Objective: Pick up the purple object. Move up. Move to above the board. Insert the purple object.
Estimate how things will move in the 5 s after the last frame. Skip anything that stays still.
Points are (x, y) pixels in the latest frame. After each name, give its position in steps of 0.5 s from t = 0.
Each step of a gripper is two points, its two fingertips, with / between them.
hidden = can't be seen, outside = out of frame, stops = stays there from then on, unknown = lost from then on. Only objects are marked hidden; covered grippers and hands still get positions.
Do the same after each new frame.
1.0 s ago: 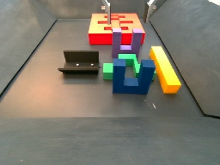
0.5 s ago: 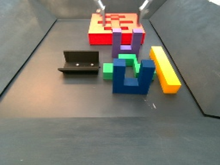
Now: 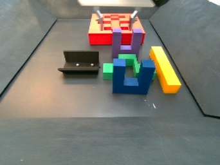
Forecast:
purple U-shaped block: (127, 44) (127, 44) (127, 44) (127, 44) (128, 44) (128, 43) (128, 38) (128, 31) (129, 11) (131, 1) hidden
gripper: (101, 29)/(127, 30) (104, 27)/(128, 28) (105, 32)/(128, 33) (105, 37)/(128, 37) (112, 36)/(122, 37) (111, 36)/(122, 36) (111, 34)/(121, 35) (109, 29)/(120, 29) outside outside outside

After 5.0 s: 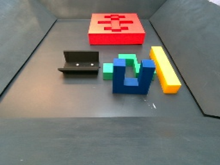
purple U-shaped block: hidden hidden hidden hidden (117, 2) (115, 4) (113, 6) (113, 7) (115, 9) (115, 11) (115, 12)
gripper: outside outside outside outside outside outside outside outside outside (103, 3)/(110, 3) (103, 10)/(110, 10)

